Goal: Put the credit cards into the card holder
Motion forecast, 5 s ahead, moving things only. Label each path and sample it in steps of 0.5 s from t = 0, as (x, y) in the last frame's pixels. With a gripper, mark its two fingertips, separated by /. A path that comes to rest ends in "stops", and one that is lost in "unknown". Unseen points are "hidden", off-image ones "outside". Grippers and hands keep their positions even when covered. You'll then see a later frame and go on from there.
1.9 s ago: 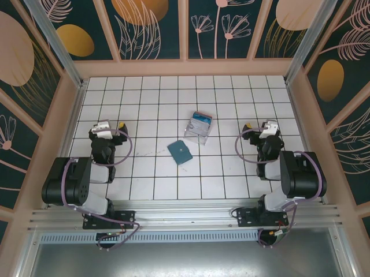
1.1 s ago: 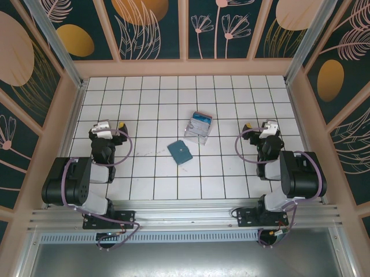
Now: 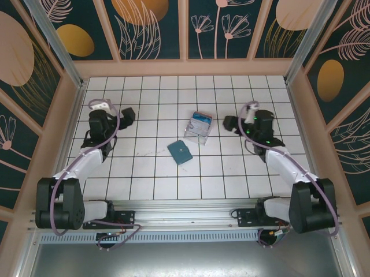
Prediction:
teal card holder wallet: (180, 152) (180, 152) (180, 152) (180, 152) (180, 153) (181, 155) (182, 150) (181, 146) (181, 144) (182, 141) (185, 140)
robot's left gripper: (113, 116)/(130, 110) (144, 143)/(158, 138) (143, 145)/(157, 140) (144, 144)/(157, 138) (145, 144)/(158, 139) (154, 146)/(163, 142) (160, 146)/(168, 142) (171, 143)/(178, 139) (176, 143)/(177, 142) (177, 139)/(178, 139) (181, 135)/(182, 135)
robot's right gripper: (226, 118)/(240, 122) (177, 144)/(190, 141) (178, 149)/(187, 146) (177, 151)/(186, 148) (180, 150)/(181, 150) (180, 151)/(180, 151) (184, 145)/(184, 145) (183, 141)/(183, 141) (186, 141)/(187, 141) (195, 140)/(198, 141) (197, 140)/(205, 143)

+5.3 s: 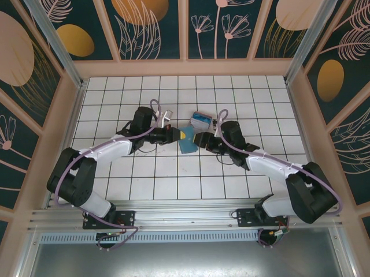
teal card holder wallet: (187, 140) (184, 145) (182, 155) stops
robot's left gripper: (183, 136)/(184, 136) (178, 138)/(183, 137) (172, 146)/(180, 143) (168, 145)/(178, 142) (171, 150)/(182, 149) stops
robot's right gripper: (194, 139)/(201, 142) (196, 141)/(196, 141) (191, 153)/(192, 153) (195, 157)/(196, 157) (193, 153)/(193, 154) (189, 152)/(190, 153) (187, 152)/(188, 152) (191, 154)/(192, 154) stops

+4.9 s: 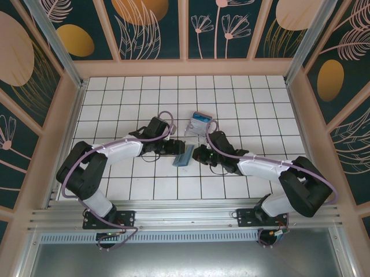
robot's left gripper: (174, 151)/(184, 150) (175, 153)/(185, 152) (175, 153)/(185, 152) (175, 152)/(186, 151) (176, 154)/(185, 153) (178, 154)/(181, 154) (179, 154)/(180, 154) (180, 155)/(182, 155) (179, 160)/(181, 159) (175, 161)/(183, 159) (166, 156)/(176, 155)
robot's right gripper: (193, 155)/(194, 155) (192, 153)/(192, 154) (192, 154)/(192, 154) (191, 153)/(192, 154) (191, 153)/(192, 153) (191, 153)/(192, 153) (202, 157)/(206, 159) (196, 147)/(198, 148) (187, 157)/(189, 158) (185, 160)/(187, 161) (182, 160)/(184, 160)

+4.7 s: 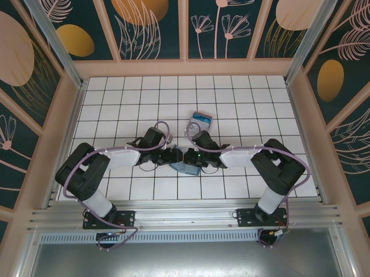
robot's left gripper: (173, 160)/(182, 158) (160, 154)/(170, 153) (164, 149)/(174, 147) (167, 155)/(175, 154) (169, 157)/(169, 157) (169, 158)/(169, 157) (169, 157)/(170, 156) stops
robot's right gripper: (185, 160)/(186, 161) (182, 160)/(184, 160) (181, 160)/(184, 160) (179, 159)/(181, 160) (183, 160)/(186, 160) (193, 146)/(197, 147) (206, 114)/(221, 115) (203, 117)/(217, 117) (201, 119)/(213, 118) stops

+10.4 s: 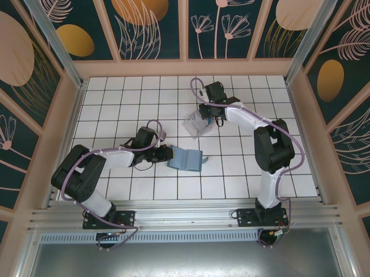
blue credit card: (205, 115) (203, 111) (200, 122) (195, 150) (187, 163) (182, 161) (179, 160) (178, 161) stops
robot's left gripper: (172, 156)/(174, 155) (172, 156)/(174, 155) (172, 158)/(173, 157) (169, 162)/(172, 161) (170, 162)/(172, 161) (170, 162)/(172, 161) (170, 162)/(172, 161) (161, 162)/(167, 161) (161, 163)/(163, 162) (161, 163)/(163, 162) (161, 147)/(165, 146)
robot's right gripper: (204, 111)/(206, 110) (203, 109)/(204, 109) (204, 107)/(204, 107) (193, 158)/(194, 158) (191, 158)/(191, 158) (187, 156)/(187, 156) (180, 156)/(181, 156) (182, 157)/(182, 158) (177, 158)/(177, 158) (178, 159)/(180, 159) (186, 156)/(190, 156)

